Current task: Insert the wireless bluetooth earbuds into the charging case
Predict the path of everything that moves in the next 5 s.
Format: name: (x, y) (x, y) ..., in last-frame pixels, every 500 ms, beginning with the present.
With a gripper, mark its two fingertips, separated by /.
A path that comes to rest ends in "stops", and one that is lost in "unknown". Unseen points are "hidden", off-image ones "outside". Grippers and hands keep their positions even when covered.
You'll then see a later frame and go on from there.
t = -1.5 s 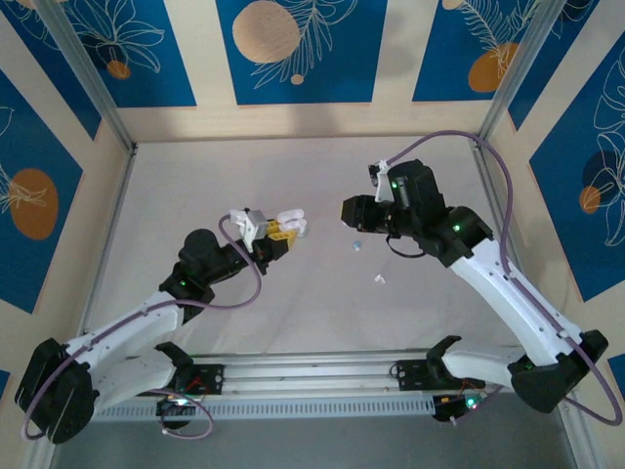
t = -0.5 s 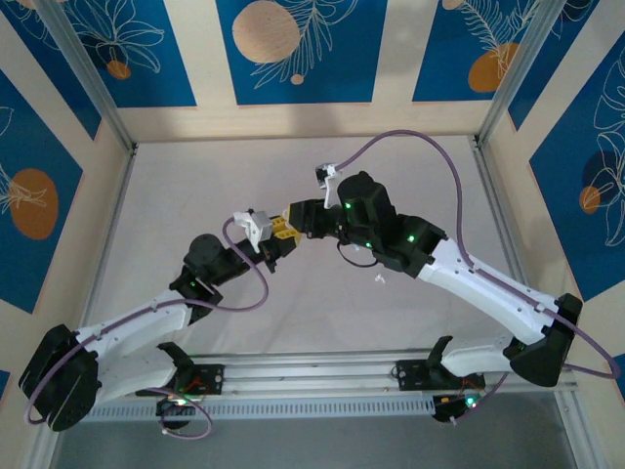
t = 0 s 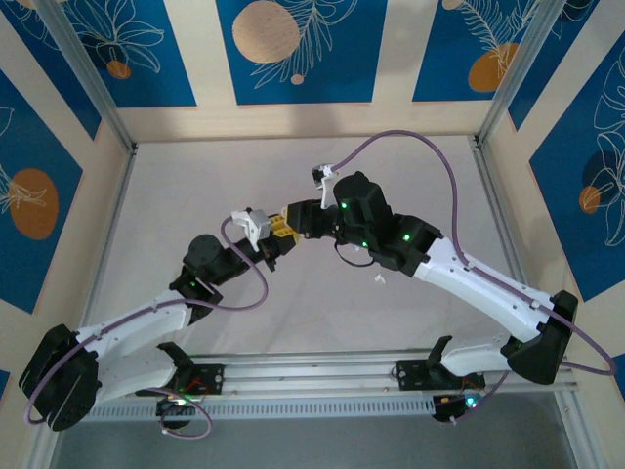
robot's left gripper: (296, 220)/(300, 225) (295, 218)/(298, 223) (295, 219)/(299, 224) (296, 222)/(300, 226) (297, 222)/(300, 227) (291, 222)/(295, 227) stops
robot's right gripper: (287, 210)/(295, 209) (285, 212)/(293, 210) (285, 215)/(295, 212) (285, 217)/(298, 214) (286, 217)/(300, 213) (352, 190)/(368, 190) (379, 260)/(396, 266) (371, 267)/(389, 273) (368, 273)/(386, 278) (363, 281)/(381, 285) (367, 274)/(382, 277)

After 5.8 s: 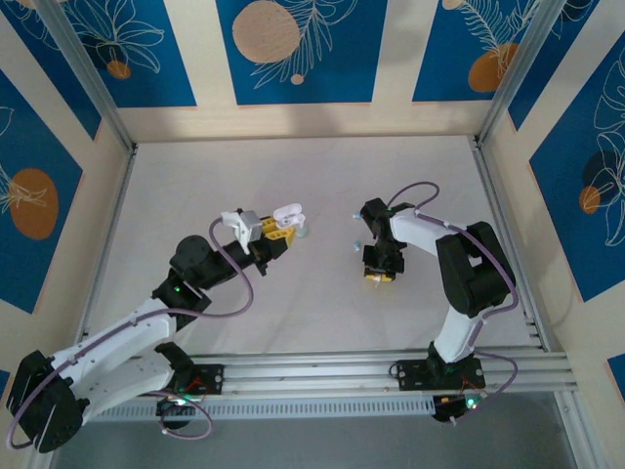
white earbud charging case: (289, 217) (290, 217) (293, 218) (298, 220) (299, 221) (299, 221) (298, 219) (297, 218) (297, 217) (299, 220) (303, 225)
robot's left gripper: (289, 223)/(292, 228) (289, 223)/(293, 228) (293, 225)/(296, 230) (298, 224)/(301, 229) (299, 226)/(302, 231) (299, 225)/(302, 230) (298, 223)/(301, 228) (298, 222)/(301, 227) (298, 222)/(301, 227) (299, 224)/(302, 229) (304, 232)/(306, 238)
robot's right gripper: (372, 277)/(382, 278) (370, 272)/(378, 272) (359, 223)/(367, 223) (335, 202)/(344, 199) (314, 205)/(323, 201) (305, 209)/(313, 205) (303, 214)/(310, 209) (299, 221)/(310, 213) (300, 223)/(317, 213) (307, 214)/(326, 206) (327, 196)/(343, 201)

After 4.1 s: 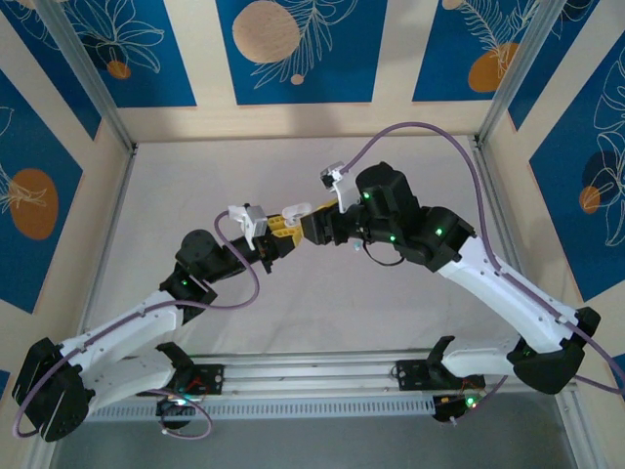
white earbud charging case: (297, 217) (300, 221) (304, 226) (306, 229) (306, 232) (303, 228) (300, 226) (299, 228) (293, 229) (284, 229) (277, 229)
robot's left gripper: (298, 222)/(301, 227) (301, 226)/(304, 232) (304, 232)/(307, 238) (304, 234)/(306, 240) (304, 235)/(306, 241) (301, 229)/(303, 235) (300, 225)/(302, 230) (304, 226)/(307, 228) (284, 239)/(287, 238) (270, 238)/(274, 235) (276, 228)/(279, 226)
robot's right gripper: (302, 221)/(318, 211) (318, 203)/(336, 199) (319, 202)/(336, 208) (306, 212)/(321, 217) (306, 215)/(320, 218) (308, 227)/(320, 231) (303, 229)/(313, 231) (337, 214)/(350, 210) (356, 219)/(370, 222) (355, 225)/(369, 229) (353, 227)/(367, 232)

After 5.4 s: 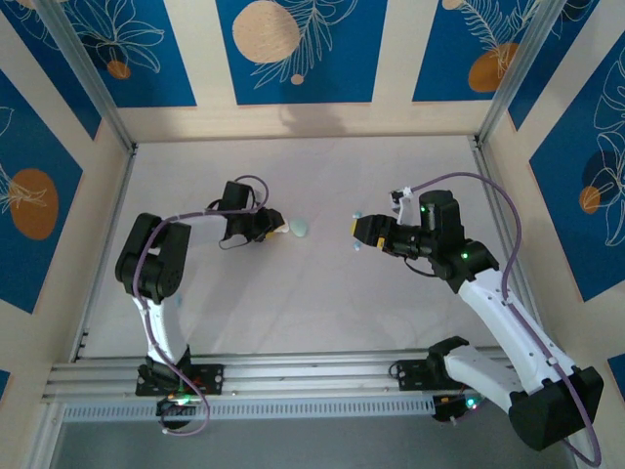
blue oval charging case: (170, 303) (170, 303) (170, 303) (170, 303) (170, 305) (171, 304) (173, 304) (201, 299) (255, 290) (293, 287) (301, 288)
robot's left gripper: (276, 229)/(283, 224) (250, 231)/(270, 221) (176, 271)/(208, 252) (162, 311)/(187, 283) (161, 315)/(182, 288) (163, 311)/(179, 291) (165, 310)/(181, 293) (191, 303)/(209, 289) (241, 289)/(261, 281) (290, 292)/(311, 290) (288, 290)/(316, 288)
robot's right gripper: (352, 228)/(365, 234) (351, 227)/(366, 234) (350, 232)/(365, 237) (346, 236)/(359, 241) (345, 236)/(358, 241) (345, 236)/(359, 242) (345, 238)/(359, 244) (346, 240)/(360, 247) (355, 236)/(371, 243) (370, 237)/(387, 247) (368, 242)/(384, 251)

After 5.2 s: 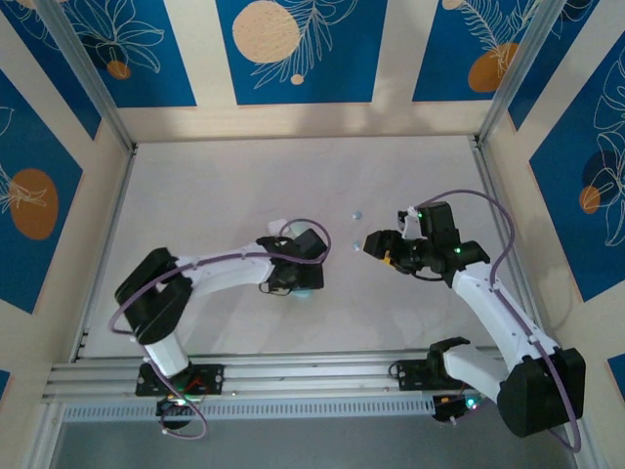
blue oval charging case: (301, 288) (301, 288) (301, 288) (301, 288) (301, 288) (301, 288) (301, 288) (300, 288) (304, 275) (315, 255) (322, 250)
robot's left gripper: (285, 283)/(315, 281) (252, 263)/(283, 258) (228, 257)/(261, 252) (222, 257)/(255, 252) (223, 258)/(255, 252) (223, 258)/(255, 252) (221, 259)/(253, 253) (221, 260)/(253, 254) (227, 261)/(256, 256) (266, 234)/(286, 231) (311, 248)/(325, 246)
robot's right gripper: (364, 247)/(380, 256) (330, 270)/(347, 260) (317, 281)/(330, 263) (311, 279)/(325, 264) (312, 284)/(323, 267) (312, 293)/(320, 275) (305, 302)/(311, 283) (303, 300)/(308, 283) (300, 297)/(303, 285) (315, 260)/(319, 248) (318, 260)/(323, 248)

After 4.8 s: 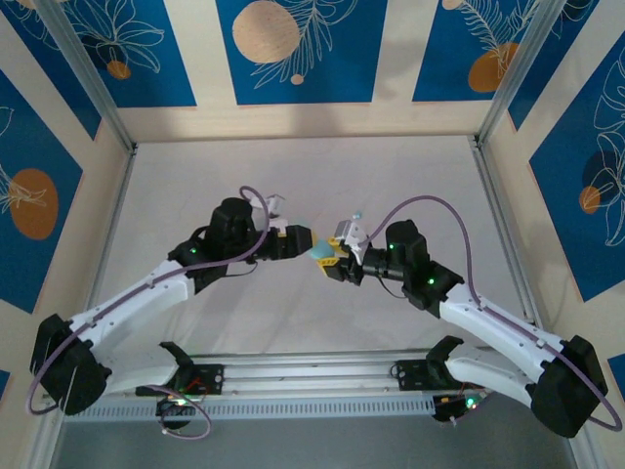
blue oval charging case: (321, 250) (323, 249) (323, 249) (322, 248) (323, 246) (318, 247) (316, 250) (317, 249) (317, 245) (316, 243) (312, 239)
robot's left gripper: (298, 242)/(316, 239) (319, 244)/(324, 243) (318, 241)/(323, 239) (317, 242)/(321, 239) (298, 234)/(315, 243) (304, 243)/(311, 264) (313, 248)/(317, 263) (314, 251)/(317, 261) (314, 246)/(317, 257) (313, 248)/(316, 258) (305, 243)/(309, 254)
robot's right gripper: (318, 260)/(323, 247) (318, 258)/(324, 246) (318, 262)/(326, 242) (321, 255)/(327, 243) (325, 256)/(328, 245) (322, 255)/(322, 244) (321, 260)/(320, 248) (321, 261)/(320, 249) (323, 256)/(323, 241) (324, 243)/(325, 229) (324, 234)/(327, 218)

